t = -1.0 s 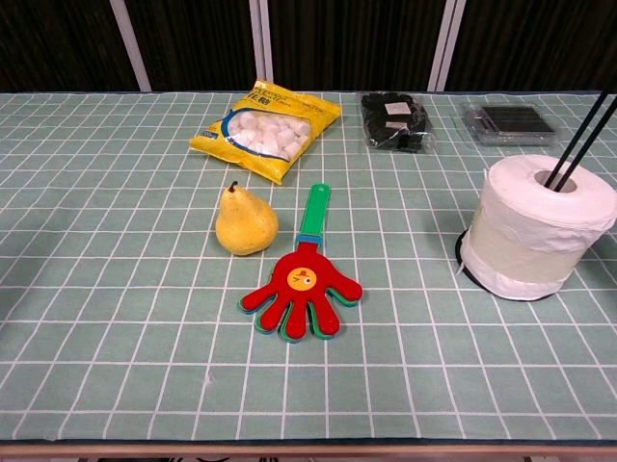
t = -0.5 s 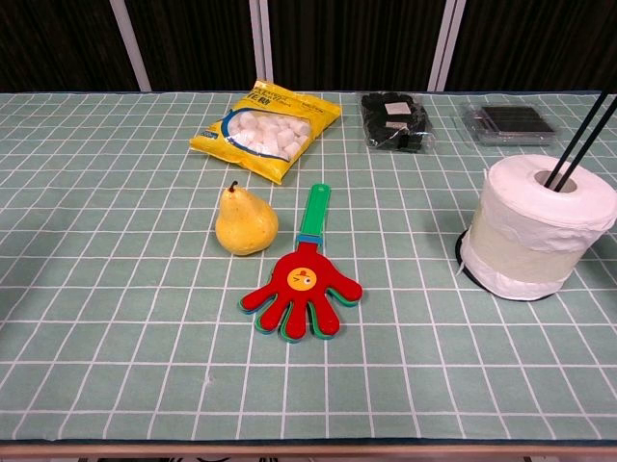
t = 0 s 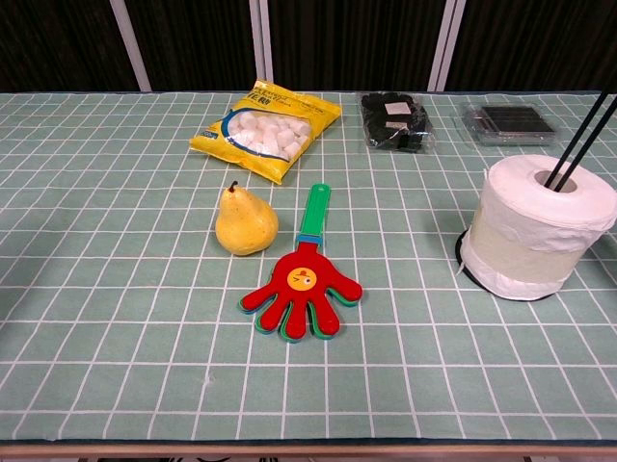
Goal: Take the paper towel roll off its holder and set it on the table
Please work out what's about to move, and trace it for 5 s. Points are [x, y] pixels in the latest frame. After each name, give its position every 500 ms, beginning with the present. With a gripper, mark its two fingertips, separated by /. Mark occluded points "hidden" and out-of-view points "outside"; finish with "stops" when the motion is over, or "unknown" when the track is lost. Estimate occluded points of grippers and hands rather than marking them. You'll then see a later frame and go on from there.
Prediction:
white paper towel roll: [534, 225] [534, 225] [534, 225] [534, 225] [532, 225] [522, 222] [506, 215] [513, 205] [526, 158] [573, 50] hidden
black wire towel holder: [545, 197] [545, 197] [545, 197] [545, 197] [544, 197] [535, 194] [520, 187] [521, 182] [520, 174] [517, 167] [517, 167]
black robot gripper: outside outside outside [563, 256]/[577, 175] [530, 264]/[545, 195] [510, 256]/[528, 195] [492, 245]/[511, 188] [500, 233]/[517, 177] [515, 186]/[530, 134] [582, 70]/[583, 29] outside

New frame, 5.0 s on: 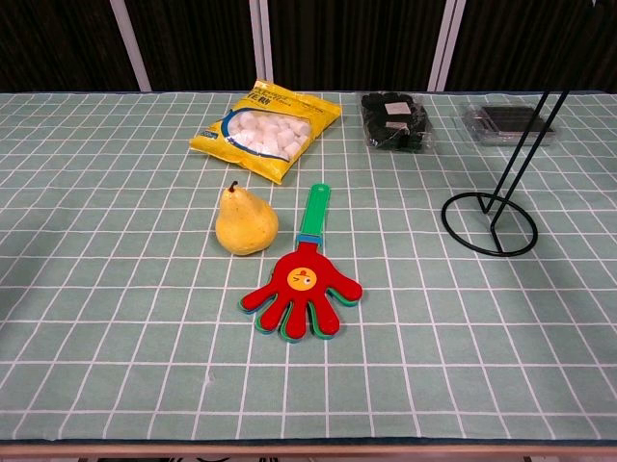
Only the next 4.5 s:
white paper towel roll: hidden hidden hidden hidden [577, 196] [556, 235] [541, 266] [545, 276] stops
black robot gripper: outside outside outside outside [602, 238]/[596, 169] [567, 272]/[569, 205] [545, 304]/[550, 232] [571, 301]/[560, 200] outside outside

